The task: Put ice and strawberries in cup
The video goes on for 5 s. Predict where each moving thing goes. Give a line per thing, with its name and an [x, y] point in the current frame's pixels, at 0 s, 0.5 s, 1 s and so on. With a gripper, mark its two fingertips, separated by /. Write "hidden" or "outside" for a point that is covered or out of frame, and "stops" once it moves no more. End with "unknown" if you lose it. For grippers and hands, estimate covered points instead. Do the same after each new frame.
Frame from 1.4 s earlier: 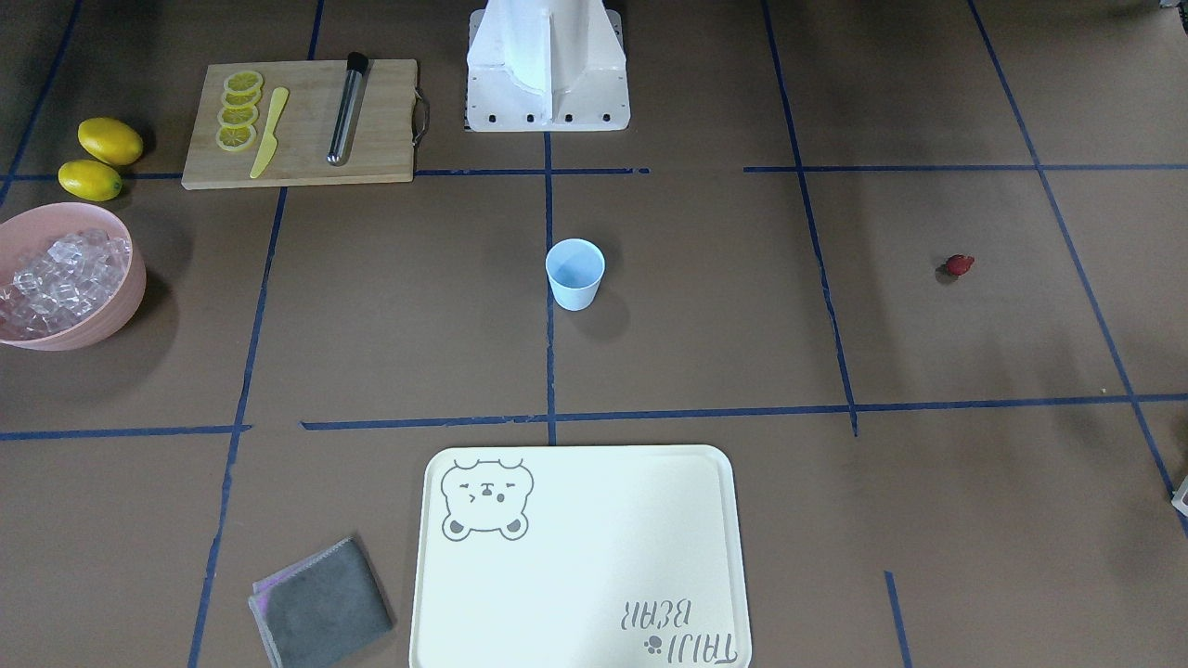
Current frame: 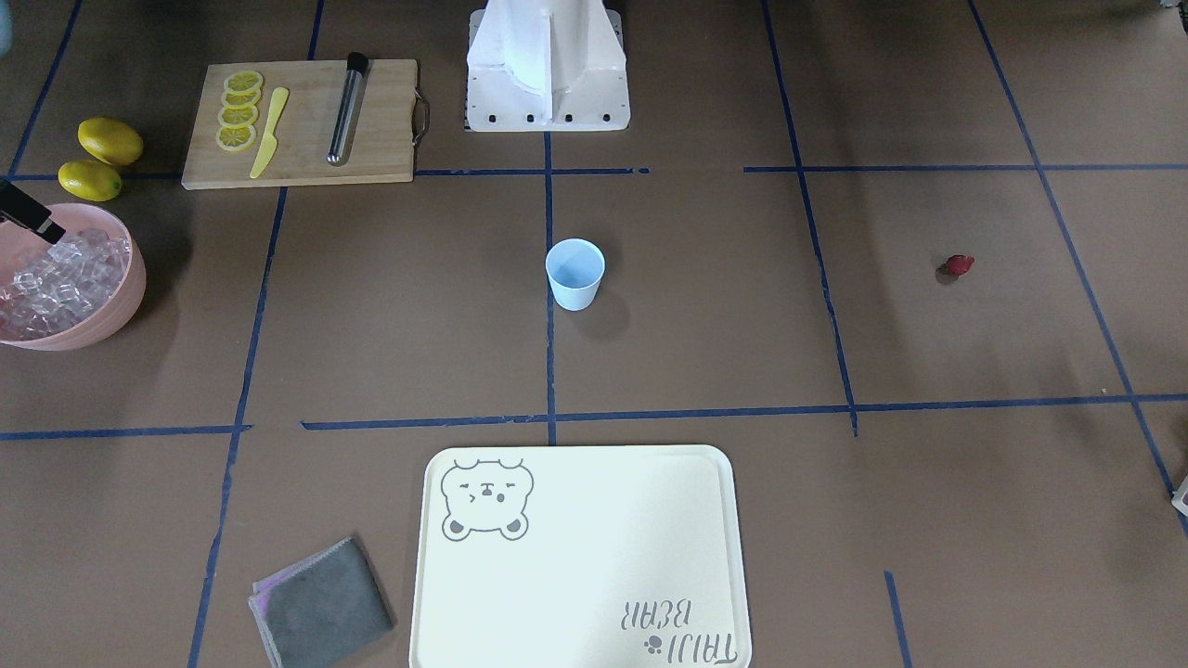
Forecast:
clear ice cube: [82, 263] [82, 263] [82, 263] [82, 263] [82, 263] [82, 263] [82, 263] [78, 261] [73, 256] [84, 238] [212, 237]
robot's right gripper: [68, 240]/[19, 219] [86, 242]/[39, 220] [87, 266]/[42, 243] [85, 269]/[41, 246] [87, 267]/[44, 245] [90, 266]/[47, 244] [89, 265]/[51, 245] [87, 264]/[52, 246] [79, 258]/[66, 251] [82, 246]/[69, 239] [188, 240]/[176, 233]

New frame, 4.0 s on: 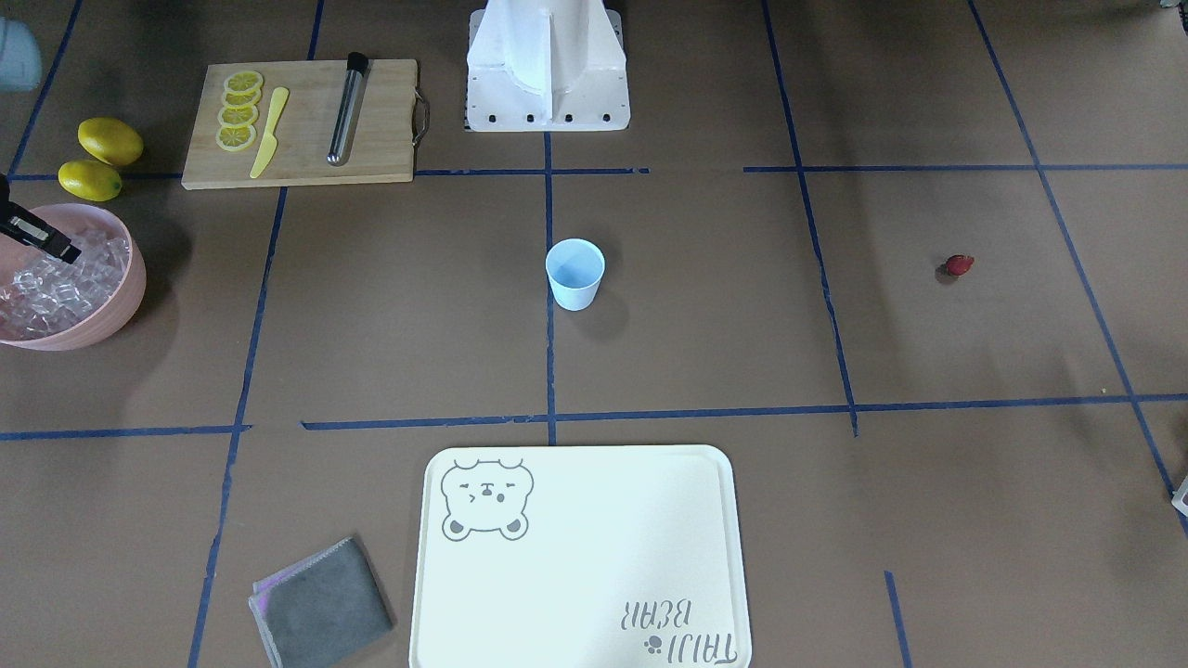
clear ice cube: [72, 256] [84, 237] [220, 237] [420, 249] [538, 260] [557, 272] [575, 283] stops
robot's left gripper: outside outside outside outside outside outside outside outside/[1150, 215] [1154, 250]/[1091, 237] [1142, 251]/[1080, 238] [1142, 250]/[1080, 237]
robot's right gripper: [79, 258]/[66, 251] [83, 245]/[69, 238] [199, 240]/[186, 233] [458, 261]/[444, 253] [570, 263]/[554, 256] [590, 262]/[573, 254] [595, 264]/[561, 249] [482, 290]/[439, 268] [241, 327]/[192, 307] [117, 330]/[79, 300] [73, 325]/[49, 285]

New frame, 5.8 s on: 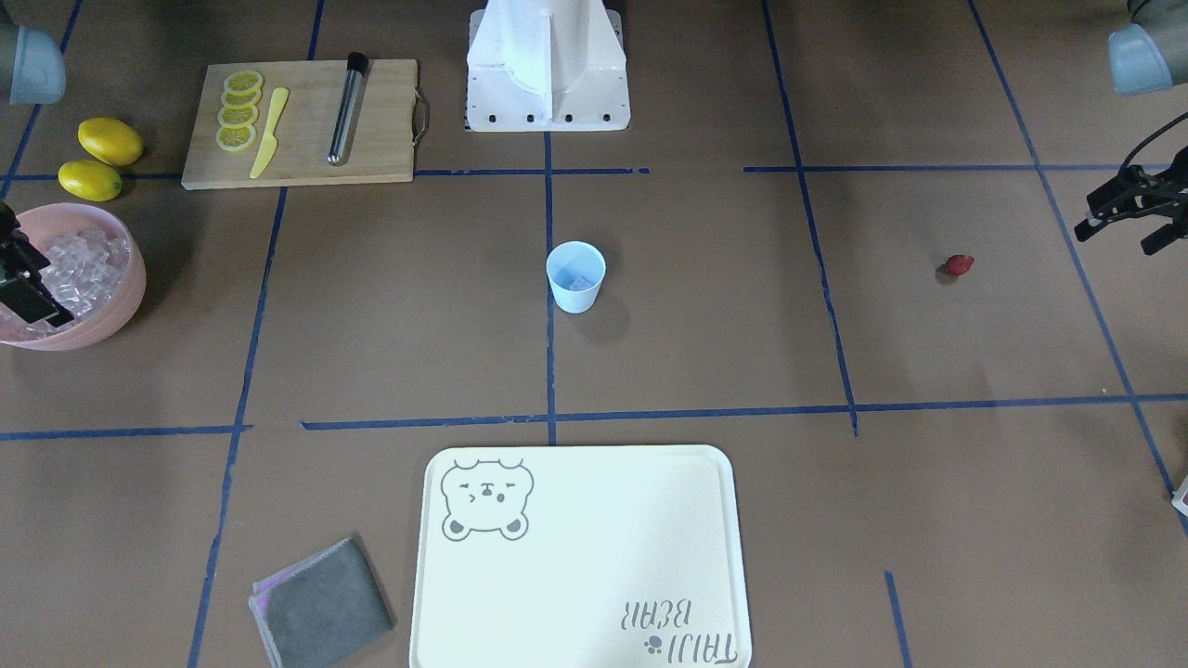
clear ice cube: [69, 299] [69, 299] [69, 299] [69, 299] [69, 299] [68, 297] [123, 278] [247, 241] [371, 203] [460, 210] [534, 238]
robot's right gripper: [76, 322]/[53, 273] [78, 319]/[58, 276] [74, 312]/[55, 273] [80, 307]/[61, 270] [82, 304]/[65, 271] [80, 297]/[71, 281] [86, 289]/[80, 278] [146, 245]/[137, 236] [345, 198]/[333, 194] [528, 208]/[513, 204] [587, 252]/[572, 247]

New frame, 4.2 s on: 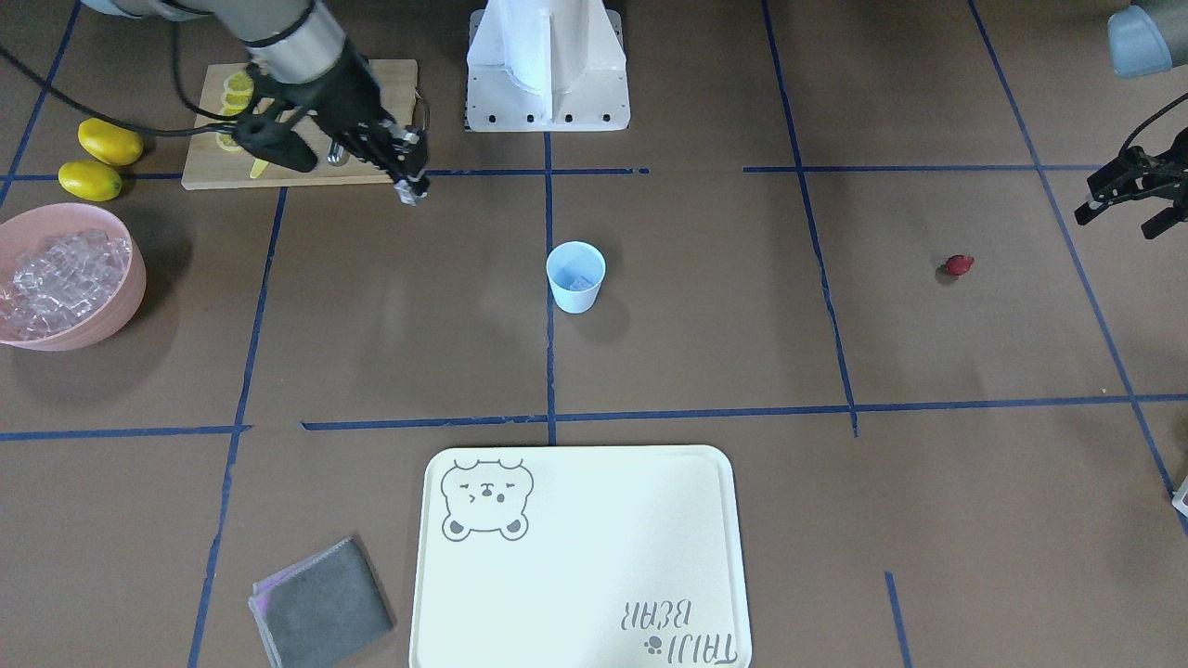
clear ice cube: [410, 191] [484, 219] [558, 246] [576, 263] [578, 276] stops
robot's right gripper: [421, 193]/[408, 189] [554, 224]/[539, 220] [590, 255]/[576, 251] [601, 258]/[568, 247] [589, 260]/[530, 241] [450, 267]/[392, 249] [286, 286]/[219, 278] [142, 286]/[60, 294] [83, 273]/[1, 287] [68, 274]/outside [65, 276]/outside

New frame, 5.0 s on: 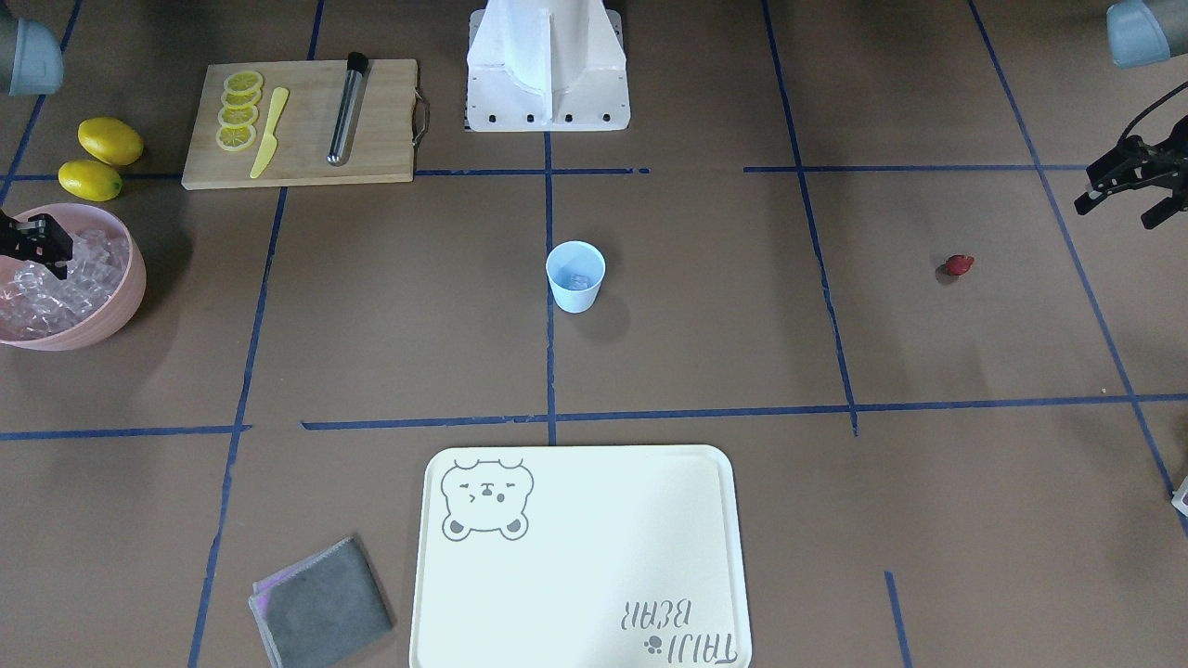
clear ice cube: [26, 284] [26, 284] [26, 284] [26, 284] [28, 282] [44, 265] [204, 255] [350, 248] [471, 246] [530, 248] [560, 251]
robot's right gripper: [65, 276]/outside [64, 279]/outside [60, 281]/[5, 288] [52, 282]/[12, 287] [46, 282]/[26, 284] [66, 267]/[47, 270] [180, 268]/[164, 268] [395, 242]/[380, 240] [524, 248]/[510, 246] [571, 246]/[556, 244] [584, 260]/[570, 257]

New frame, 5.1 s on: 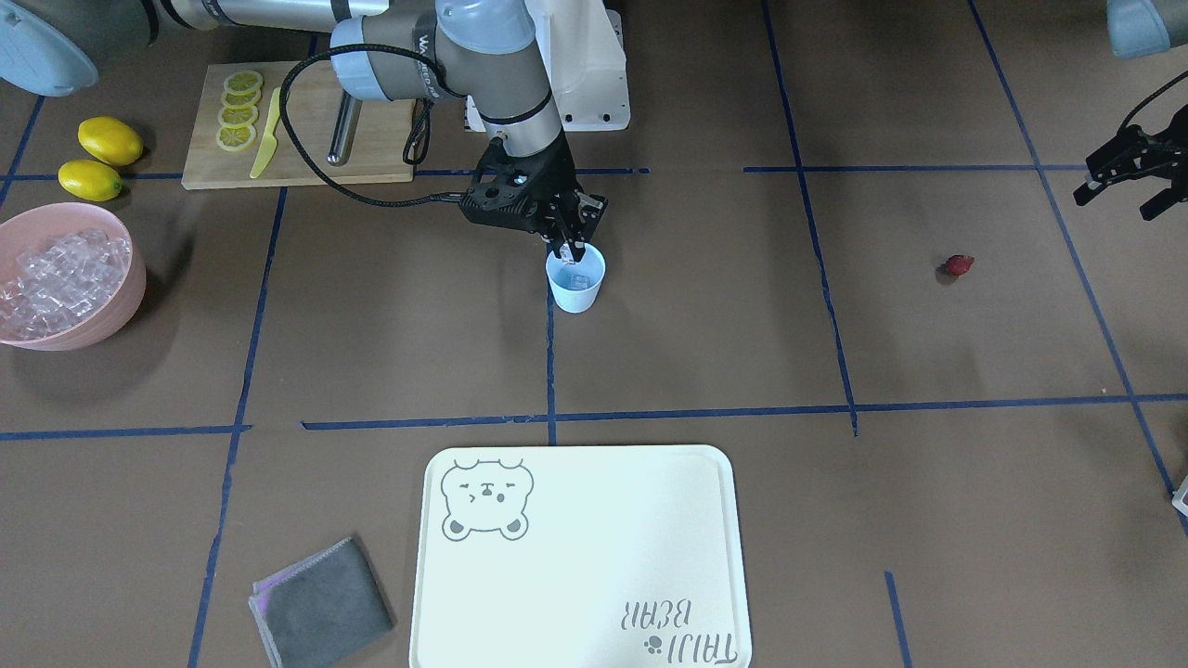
clear ice cube: [568, 252] [571, 276] stops
red strawberry: [958, 265] [958, 265] [958, 265] [958, 265] [958, 265] [958, 265] [958, 265] [958, 265] [918, 264] [869, 263] [790, 257]
robot's left gripper: [1142, 214]/[1080, 200] [1142, 214]/[1080, 200] [1145, 216]/[1083, 203] [1133, 225]/[1069, 217] [1059, 234]/[999, 235] [1017, 256]/[957, 257] [998, 265]/[939, 264] [993, 265]/[937, 265] [970, 268]/[948, 267] [930, 260]/[909, 259] [764, 256]/[744, 254]
robot's right gripper: [585, 262]/[571, 259] [600, 263]/[556, 255] [546, 270]/[492, 259] [300, 286]/[241, 280] [101, 287]/[30, 289] [9, 293]/outside [5, 295]/outside [6, 295]/outside [7, 294]/outside [4, 286]/outside outside

